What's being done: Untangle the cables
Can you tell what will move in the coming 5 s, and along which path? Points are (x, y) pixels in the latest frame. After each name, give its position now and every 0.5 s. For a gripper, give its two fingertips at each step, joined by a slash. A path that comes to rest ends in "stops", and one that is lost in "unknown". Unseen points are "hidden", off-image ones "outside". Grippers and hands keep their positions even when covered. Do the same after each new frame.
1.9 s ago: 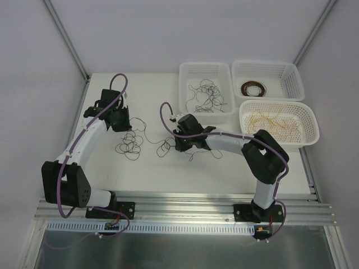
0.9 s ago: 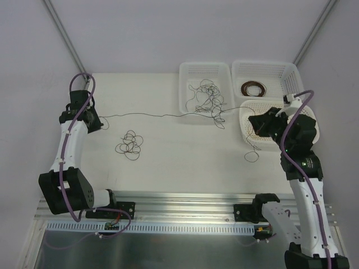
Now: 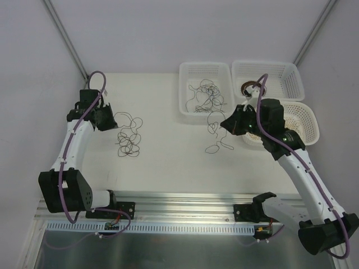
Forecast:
thin black cable: (217, 133) (219, 83) (213, 75) (211, 88) (212, 92) stops
thin dark brown cable: (130, 128) (137, 131) (140, 132) (142, 132) (147, 133) (152, 133) (154, 133) (155, 134) (165, 138) (201, 115) (224, 108)
thin dark brown cable: (131, 145) (132, 146) (132, 146) (132, 146) (132, 146) (132, 146) (132, 146) (132, 146) (135, 147) (176, 151) (238, 151)
robot's left gripper: (117, 126)/(117, 126) (137, 130)/(138, 130) (138, 131)/(139, 130) (139, 131)/(140, 131) (144, 131)/(145, 131) (154, 132)/(154, 132) (155, 132)/(155, 132) (155, 132)/(155, 132) (147, 129)/(157, 130) (140, 127)/(154, 128) (148, 133)/(161, 132)
robot's right gripper: (222, 123)/(222, 123) (222, 74)/(222, 74) (209, 51)/(209, 51) (204, 87)/(215, 89) (195, 96)/(209, 94) (162, 140)/(173, 131) (157, 139)/(168, 129) (157, 137)/(160, 133) (172, 141)/(172, 141) (206, 106)/(206, 106) (222, 94)/(222, 94)

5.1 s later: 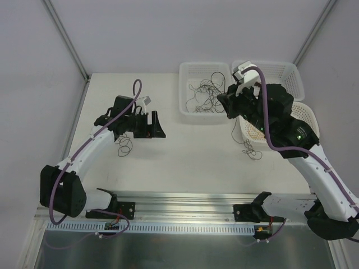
thin dark brown cable: (228, 108) (215, 112) (214, 115) (215, 118) (222, 120) (243, 113) (254, 102) (273, 73) (277, 71) (266, 83) (267, 84)
thin dark brown cable: (251, 151) (209, 154) (209, 154) (209, 154) (198, 154) (154, 152) (155, 150) (150, 152) stops
robot's left gripper: (152, 136)/(165, 135) (152, 146)/(165, 145) (178, 157)/(188, 158) (198, 152)/(204, 152) (192, 151)/(193, 151) (143, 148)/(144, 148) (152, 141)/(154, 141) (134, 139)/(153, 142) (122, 133)/(142, 134) (121, 133)/(141, 133) (119, 132)/(139, 131)
robot's right gripper: (219, 95)/(219, 95) (220, 101)/(220, 101) (217, 106)/(217, 106) (219, 110)/(219, 110) (230, 109)/(230, 109) (259, 98)/(259, 98) (267, 70)/(267, 70) (288, 26)/(288, 26) (291, 26)/(291, 26) (260, 63)/(276, 67) (221, 74)/(238, 76)

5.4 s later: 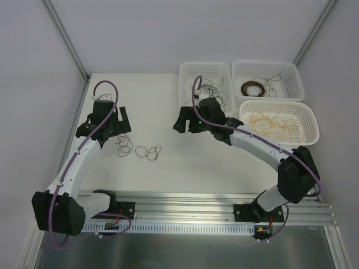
thin dark brown cable: (149, 152) (150, 153) (153, 154) (187, 132) (236, 93) (249, 85) (251, 86) stops
thin dark brown cable: (125, 145) (125, 145) (125, 145) (125, 145) (125, 145) (125, 145) (125, 145) (125, 145) (127, 144) (139, 145) (162, 148)
robot's left gripper: (108, 131)/(128, 127) (108, 132)/(127, 126) (108, 132)/(127, 126) (109, 132)/(128, 126) (110, 132)/(129, 127) (110, 132)/(129, 127) (111, 133)/(130, 128) (115, 139)/(131, 135) (120, 147)/(129, 144) (138, 145)/(138, 145) (161, 142)/(161, 142)
robot's right gripper: (175, 126)/(189, 125) (156, 149)/(166, 149) (165, 153)/(165, 153) (192, 128)/(192, 128) (248, 81)/(248, 81) (268, 57)/(275, 60) (258, 73)/(276, 81) (222, 111)/(240, 112) (204, 141)/(222, 137) (191, 152)/(208, 144) (181, 150)/(196, 143)

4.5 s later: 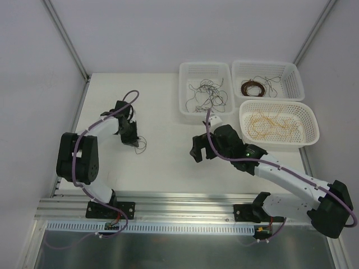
thin dark brown cable: (139, 145) (162, 148) (165, 150) (166, 151) (168, 151) (187, 137) (242, 86) (252, 85) (254, 88) stops
robot's left gripper: (138, 145)/(138, 145) (161, 142)/(161, 142) (164, 143)/(164, 144) (164, 143)/(164, 144) (164, 143)/(165, 143) (151, 133)/(165, 141) (132, 126)/(151, 131) (119, 124)/(140, 125) (115, 124)/(135, 123) (102, 123)/(124, 120) (91, 127)/(113, 124)
robot's right gripper: (191, 152)/(208, 144) (181, 150)/(196, 143) (170, 150)/(183, 146) (164, 150)/(174, 148) (168, 149)/(168, 149) (190, 135)/(190, 135) (248, 86)/(248, 86) (263, 54)/(270, 55) (256, 68)/(277, 71) (284, 80)/(310, 87) (294, 142)/(324, 149)

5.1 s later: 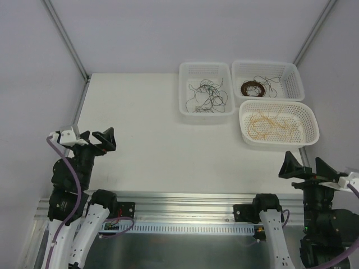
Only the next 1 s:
robot's left gripper: (88, 130)/(111, 127) (91, 145)/(113, 142) (91, 146)/(113, 142)
robot's right gripper: (290, 150)/(318, 157) (268, 159)/(292, 162) (264, 159)/(288, 161)

